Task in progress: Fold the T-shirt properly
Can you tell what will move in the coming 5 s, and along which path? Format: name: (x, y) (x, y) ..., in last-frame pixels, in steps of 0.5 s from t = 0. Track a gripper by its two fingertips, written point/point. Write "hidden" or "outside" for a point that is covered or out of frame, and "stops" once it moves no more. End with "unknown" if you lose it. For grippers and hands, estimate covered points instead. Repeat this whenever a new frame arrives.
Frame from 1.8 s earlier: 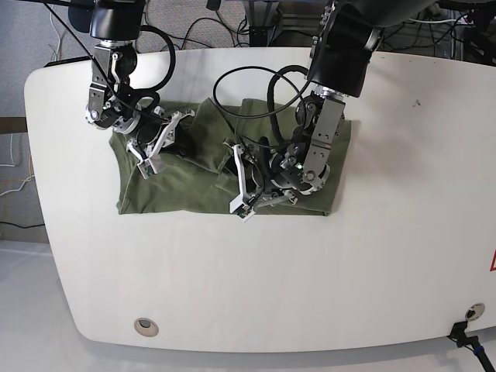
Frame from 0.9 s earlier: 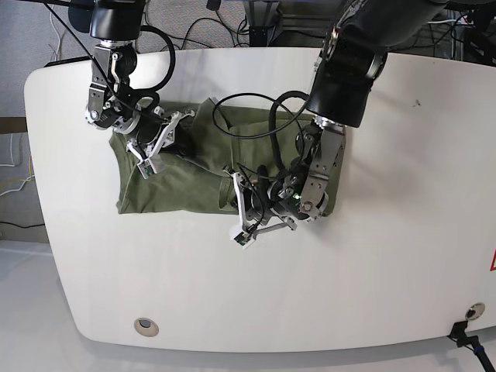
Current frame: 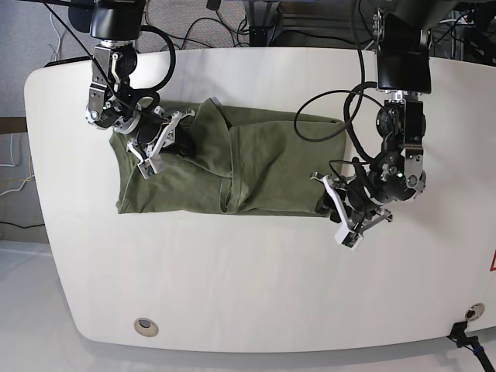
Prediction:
olive green T-shirt: (229, 163) (229, 163) (228, 162) (226, 160) (226, 160) (229, 160) (260, 167) (281, 171) (285, 172) stops
robot's left gripper: (329, 221)/(317, 215) (333, 179)/(325, 176) (328, 177)/(328, 177) (327, 178)/(327, 178) (328, 177)/(328, 177) (329, 177)/(329, 177) (328, 177)/(328, 177) (324, 176)/(324, 176) (324, 177)/(324, 177) (345, 207)/(345, 207) (359, 209)/(359, 209)
robot's right gripper: (190, 151)/(189, 151) (190, 151)/(189, 151) (189, 152)/(189, 152) (126, 169)/(91, 167) (142, 165)/(116, 157) (154, 170)/(152, 170) (233, 195)/(231, 196) (297, 198)/(295, 199) (324, 224)/(298, 235) (266, 197)/(237, 207) (302, 164)/(274, 177)

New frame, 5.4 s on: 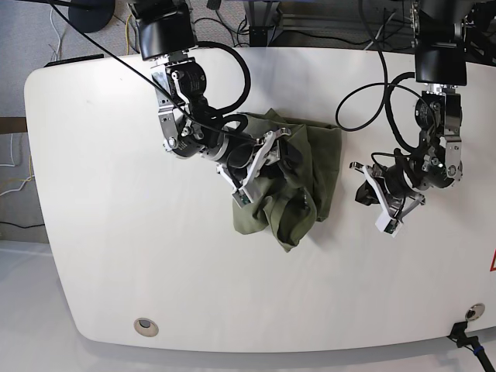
olive green T-shirt: (286, 174) (286, 174) (291, 175) (291, 175) (321, 161) (317, 162) (297, 167) (277, 164) (274, 164) (259, 163) (250, 163)
robot's left gripper: (359, 205)/(359, 205) (359, 205)/(359, 205) (380, 214)/(380, 214) (380, 196)/(380, 196) (377, 194)/(377, 194) (351, 166)/(351, 166) (356, 167)/(356, 167) (336, 226)/(336, 226) (321, 156)/(321, 156) (332, 178)/(332, 178) (305, 184)/(305, 184)
robot's right gripper: (298, 168)/(282, 175) (349, 156)/(332, 166) (315, 204)/(298, 213) (281, 224)/(264, 227) (318, 212)/(301, 217) (298, 223)/(297, 224) (270, 188)/(270, 188) (232, 186)/(232, 186) (277, 196)/(276, 197) (244, 188)/(244, 188) (231, 206)/(231, 206)

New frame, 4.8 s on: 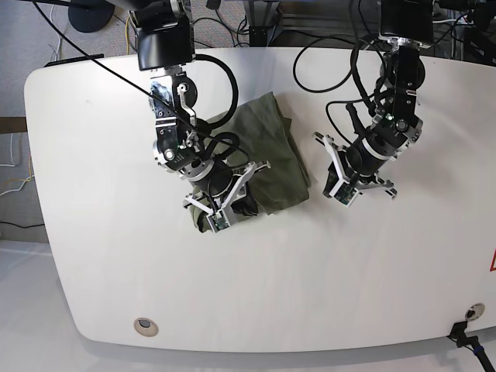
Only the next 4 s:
robot's left gripper: (327, 198)/(327, 198) (281, 157)/(281, 157) (296, 172)/(296, 172) (312, 185)/(312, 185) (371, 205)/(371, 205) (372, 109)/(372, 109) (372, 28)/(372, 28) (373, 3)/(373, 3) outside
robot's right gripper: (252, 214)/(251, 214) (219, 195)/(218, 196) (218, 184)/(218, 184) (217, 192)/(217, 192) (181, 199)/(181, 199) (164, 100)/(163, 100) (167, 7)/(167, 7) outside outside

